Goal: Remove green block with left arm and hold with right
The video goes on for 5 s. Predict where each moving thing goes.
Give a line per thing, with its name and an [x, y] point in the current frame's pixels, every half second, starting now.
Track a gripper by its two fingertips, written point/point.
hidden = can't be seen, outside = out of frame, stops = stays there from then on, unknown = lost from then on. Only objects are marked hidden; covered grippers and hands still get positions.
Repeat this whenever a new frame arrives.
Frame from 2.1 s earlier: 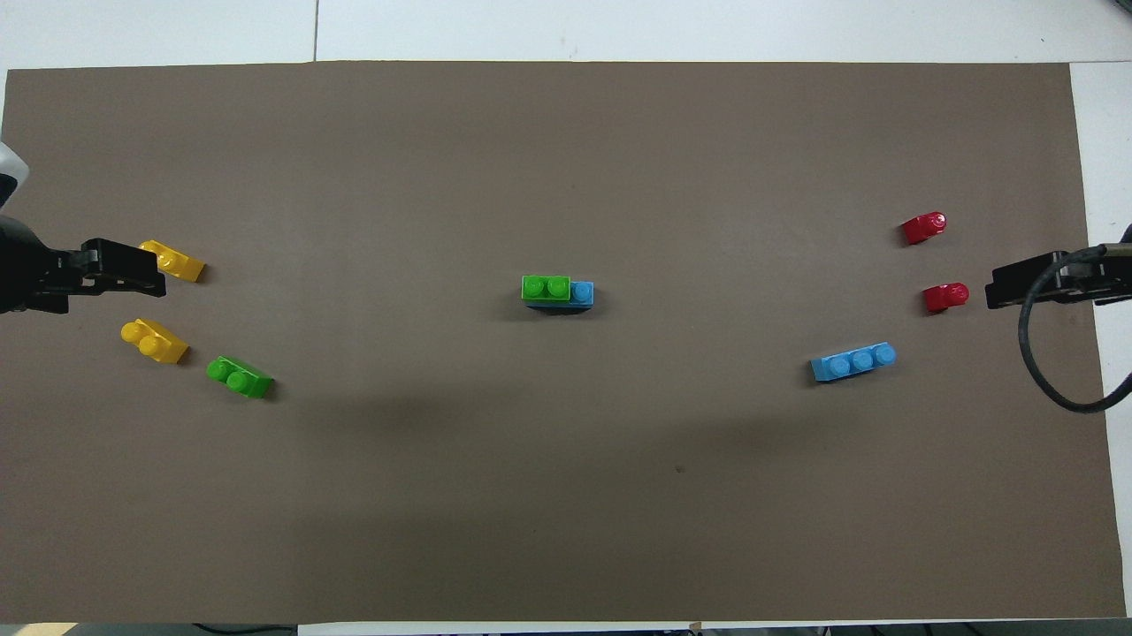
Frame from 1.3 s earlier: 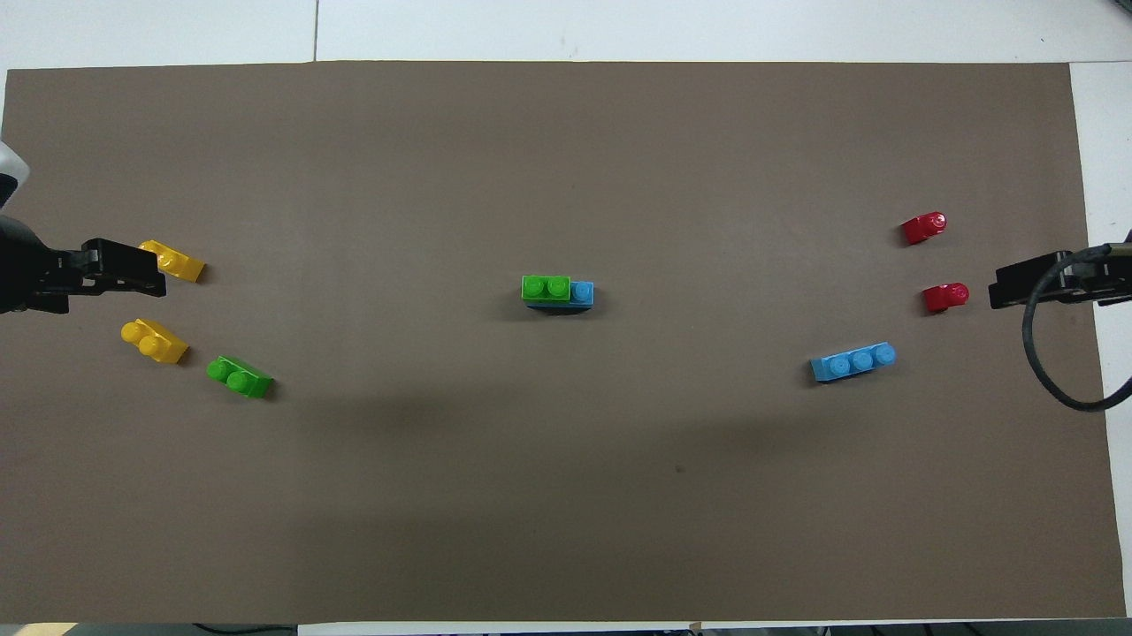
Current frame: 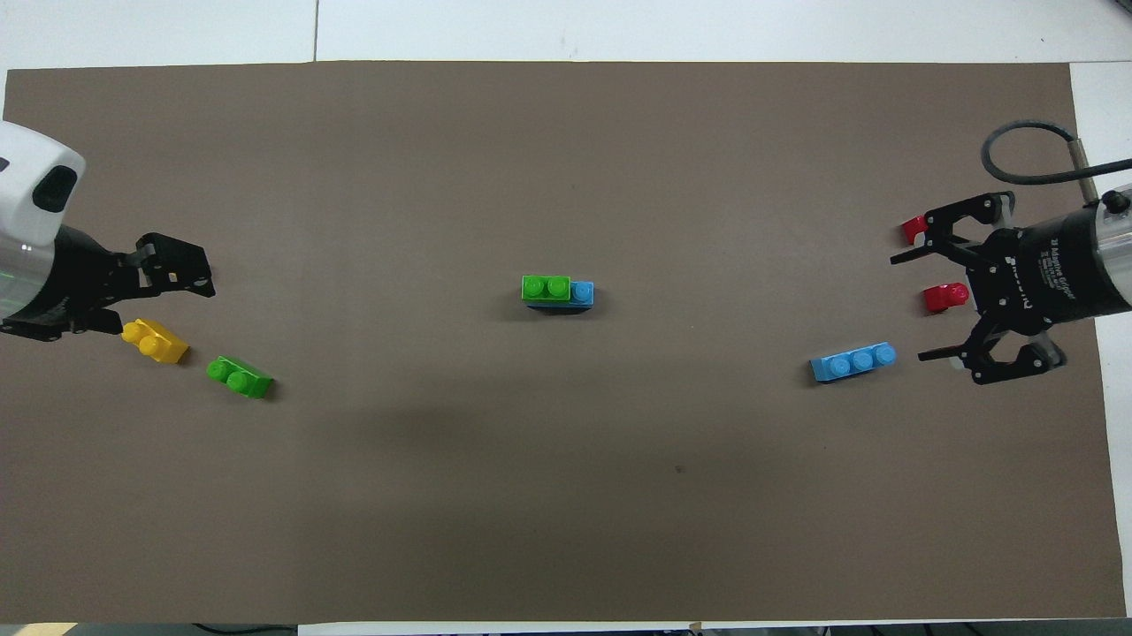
robot's left gripper: [202, 285]/[116, 320] [308, 269]/[261, 347] [390, 259]/[382, 345] [468, 257]/[469, 333] [507, 254]/[516, 324] [530, 262]/[540, 327] [529, 259]/[540, 323] [533, 260]/[544, 323] [531, 263]/[543, 325] [530, 264]/[543, 327] [527, 272]/[532, 299]
robot's right gripper: [926, 351]/[898, 262] [836, 329]/[820, 254] [748, 316]/[735, 248] [679, 316]/[673, 253] [640, 318]/[638, 253] [609, 320]/[610, 258] [582, 326]/[587, 266] [583, 326]/[587, 267] [569, 316]/[574, 276] [568, 305]/[571, 283] [568, 304]/[570, 282]

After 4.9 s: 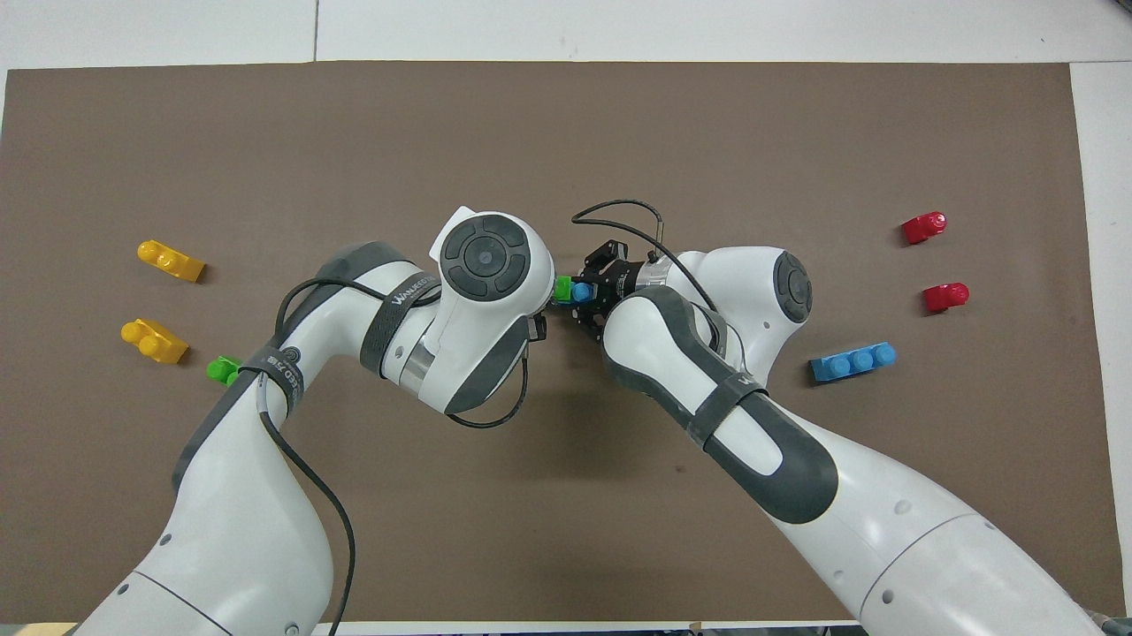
green toy block: [547, 288] [543, 286] [529, 274] [452, 257] [356, 266] [273, 294] [260, 297] stops
long blue toy block: [559, 295] [556, 293] [553, 292] [578, 262] [691, 233] [819, 228] [819, 249] stops
robot's left gripper: [528, 270]/[534, 305] [525, 272]/[530, 297] [514, 260]/[519, 287] [439, 245]/[442, 273] [323, 239]/[318, 265] [259, 274]/[247, 297] [256, 276]/[243, 297] [267, 276]/[254, 296] [256, 279]/[242, 298] [266, 262]/[229, 309] [243, 246]/[196, 297]
robot's right gripper: [568, 304]/[571, 282] [566, 302]/[569, 280] [562, 302]/[564, 280] [563, 288]/[566, 265] [716, 221]/[716, 195] [831, 244]/[829, 220] [825, 261]/[822, 238] [825, 265]/[823, 242] [825, 263]/[823, 241] [835, 268]/[829, 212] [861, 259]/[848, 201]

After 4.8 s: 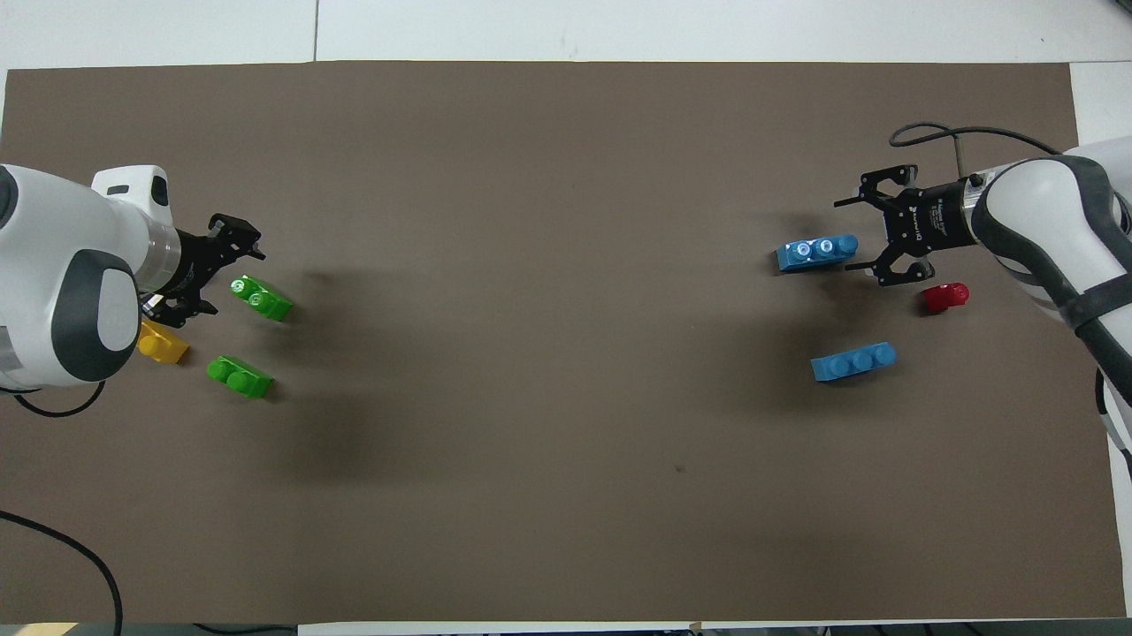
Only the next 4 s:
robot's left gripper: [254, 253]/[210, 303] [212, 235]/[147, 277] [171, 254]/[86, 273] [167, 278]/[76, 287] [165, 287]/[74, 290] stops
robot's right gripper: [849, 263]/[838, 206] [894, 248]/[872, 189] [970, 229]/[927, 176] [1077, 241]/[998, 206] [1130, 274]/[1032, 268] [1130, 274]/[1027, 272] stops

